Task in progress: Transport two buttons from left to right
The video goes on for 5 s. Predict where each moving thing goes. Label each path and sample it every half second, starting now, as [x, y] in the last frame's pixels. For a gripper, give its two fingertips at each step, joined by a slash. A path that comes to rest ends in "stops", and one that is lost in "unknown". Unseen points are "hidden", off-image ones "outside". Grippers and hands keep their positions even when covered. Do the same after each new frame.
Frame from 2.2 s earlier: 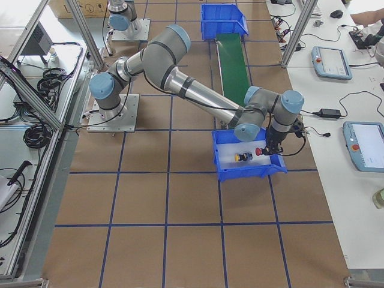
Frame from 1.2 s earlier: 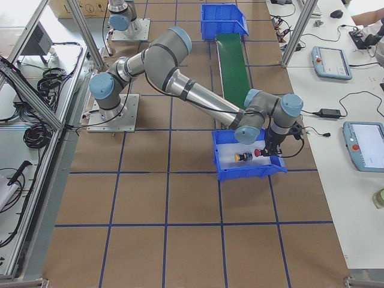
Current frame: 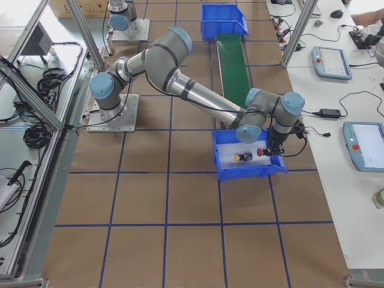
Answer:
red-capped button: [265, 152] [263, 153] [261, 155] [259, 154] stops
robot's right gripper: [269, 149]/[271, 155] [268, 150]/[270, 155] [267, 149]/[270, 156] [266, 144]/[271, 157] [260, 120]/[265, 135] [253, 97]/[259, 111] [243, 69]/[250, 81] [218, 46]/[223, 58] [217, 37]/[220, 49] stops

